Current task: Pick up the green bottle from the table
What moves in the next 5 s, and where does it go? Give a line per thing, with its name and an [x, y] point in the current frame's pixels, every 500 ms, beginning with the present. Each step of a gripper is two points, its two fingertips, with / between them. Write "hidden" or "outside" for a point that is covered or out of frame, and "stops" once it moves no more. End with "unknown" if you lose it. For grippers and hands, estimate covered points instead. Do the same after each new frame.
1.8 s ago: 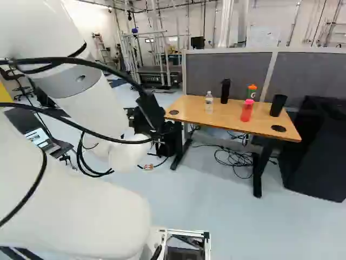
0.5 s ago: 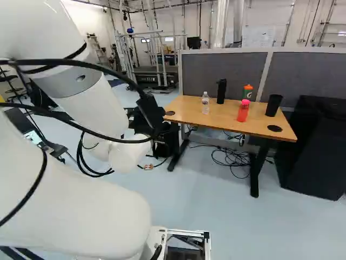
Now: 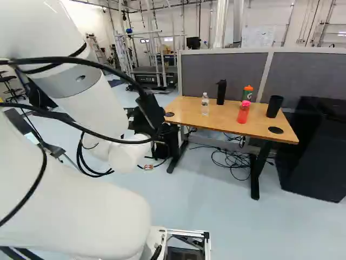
green bottle with orange cap: [247, 97] [232, 98] [217, 100] [201, 102] [184, 105] [182, 109] stops
black robot gripper: [146, 131]/[175, 131] [146, 131]/[175, 131] [146, 131]/[175, 131] [146, 131]/[175, 131] [146, 131]/[175, 131] [146, 131]/[175, 131] [147, 127]/[175, 127] [150, 119]/[178, 119] [154, 112]/[181, 112] [158, 107]/[184, 107] [163, 102]/[187, 102]

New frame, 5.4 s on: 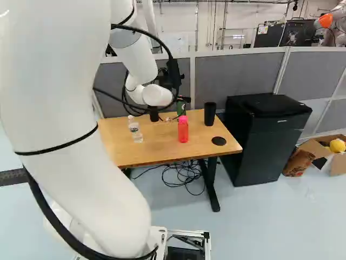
green bottle with orange cap: [181, 109] [181, 109] [181, 109] [181, 109] [181, 109] [181, 109] [181, 109] [181, 109] [178, 105] [175, 102] [170, 100]
black robot gripper: [167, 100]/[190, 100] [169, 100]/[191, 100] [171, 100]/[192, 100] [172, 100]/[192, 100] [173, 101]/[192, 101] [174, 103]/[191, 103] [175, 104]/[188, 104] [175, 103]/[187, 103] [173, 99]/[185, 99] [169, 96]/[182, 96] [164, 95]/[178, 95]

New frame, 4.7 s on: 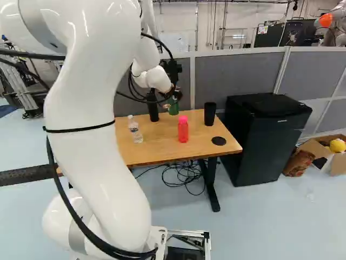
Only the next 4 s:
green bottle with orange cap: [173, 100] [168, 101] [164, 102] [161, 104] [159, 107] [159, 110] [159, 117] [159, 125] [159, 129]
black robot gripper: [167, 95]/[181, 95] [162, 95]/[176, 95] [158, 97]/[171, 97] [154, 100]/[168, 100] [153, 102]/[167, 102] [153, 106]/[167, 106] [152, 112]/[167, 112] [152, 121]/[167, 120] [152, 126]/[167, 126]

